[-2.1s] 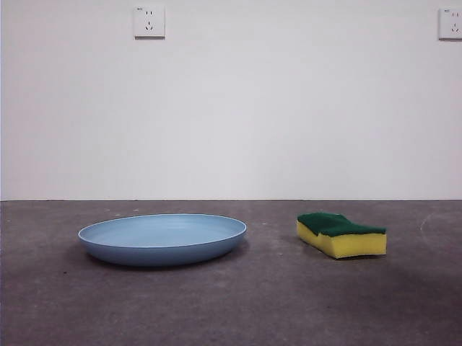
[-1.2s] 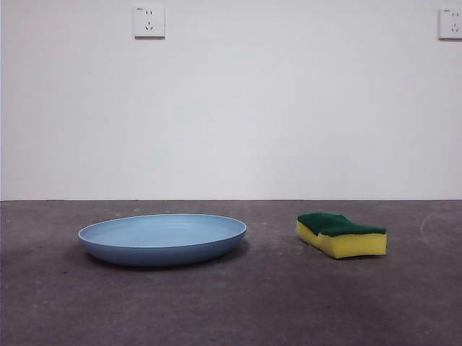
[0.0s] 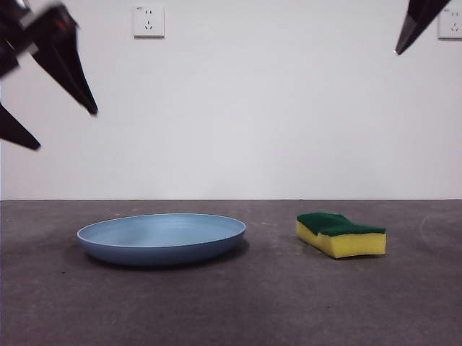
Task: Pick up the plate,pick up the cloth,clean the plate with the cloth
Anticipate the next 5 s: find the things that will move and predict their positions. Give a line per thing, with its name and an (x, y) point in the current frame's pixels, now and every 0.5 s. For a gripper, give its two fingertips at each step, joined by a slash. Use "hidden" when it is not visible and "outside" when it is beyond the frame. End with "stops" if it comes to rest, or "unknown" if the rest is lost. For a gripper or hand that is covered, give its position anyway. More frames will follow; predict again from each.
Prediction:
blue plate: (162, 239) (162, 239) (163, 239) (172, 239) (161, 186) (148, 119) (148, 98) (154, 96) (198, 110) (218, 124) (221, 125)
yellow and green sponge: (341, 236) (341, 236) (341, 236) (341, 236) (341, 236) (341, 236) (344, 236) (333, 218) (294, 94) (229, 96) (241, 124)
left gripper: (38, 149)/(96, 114) (74, 208)/(128, 194) (77, 240)/(125, 234) (110, 229)/(117, 230) (100, 166)/(108, 168) (87, 96)/(94, 98) (87, 74)/(94, 77) (93, 74)/(100, 75) (132, 97)/(139, 97) (151, 106)/(158, 106) (152, 104)/(160, 104)
right gripper: (396, 52)/(398, 54) (395, 52)/(398, 55) (396, 53)/(399, 55) (393, 51)/(396, 53) (366, 110)/(386, 111) (331, 199)/(377, 198) (322, 236)/(366, 228) (322, 217)/(343, 210) (291, 88)/(303, 85) (227, 91)/(239, 89) (239, 122)/(251, 118)

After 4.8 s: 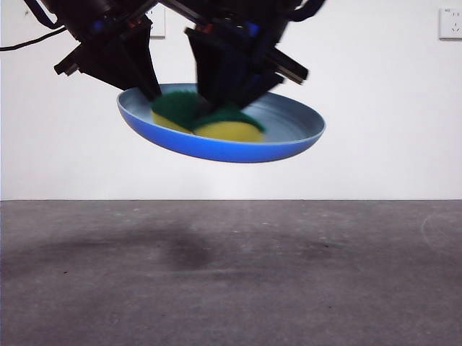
blue plate: (221, 123) (221, 129) (227, 116) (229, 126) (215, 132) (173, 211) (174, 231) (174, 239) stops
yellow and green sponge: (207, 120) (295, 130) (196, 99) (307, 132) (224, 88) (289, 1) hidden (322, 150) (325, 206) (327, 233) (327, 233)
left gripper: (153, 103)/(160, 103) (152, 106)/(159, 107) (156, 99)/(163, 99) (162, 99)/(169, 99) (151, 111)/(157, 111) (117, 177)/(130, 177) (107, 202)/(146, 195) (94, 130)/(145, 111) (92, 76)/(144, 47) (89, 69)/(136, 48) (108, 46)/(124, 39)
right gripper: (205, 115)/(218, 112) (292, 131)/(302, 125) (191, 94)/(203, 92) (305, 133)/(315, 127) (216, 100)/(227, 97) outside outside (318, 149)/(329, 144) (313, 207)/(336, 200) (296, 202)/(347, 203) (321, 72)/(341, 74)

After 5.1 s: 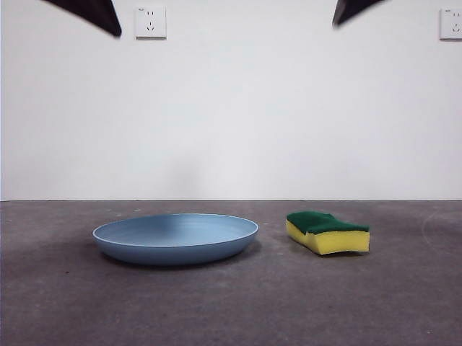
left gripper: (117, 37)/(121, 34) outside (40, 57)/(44, 52) (27, 76)/(32, 72) outside outside outside outside outside outside outside
right gripper: (334, 25)/(337, 26) outside (426, 42)/(430, 46) (433, 59)/(436, 65) (433, 59)/(436, 65) (433, 60)/(436, 65) (433, 60)/(436, 66) (433, 60)/(436, 66) (433, 60)/(436, 66) outside outside

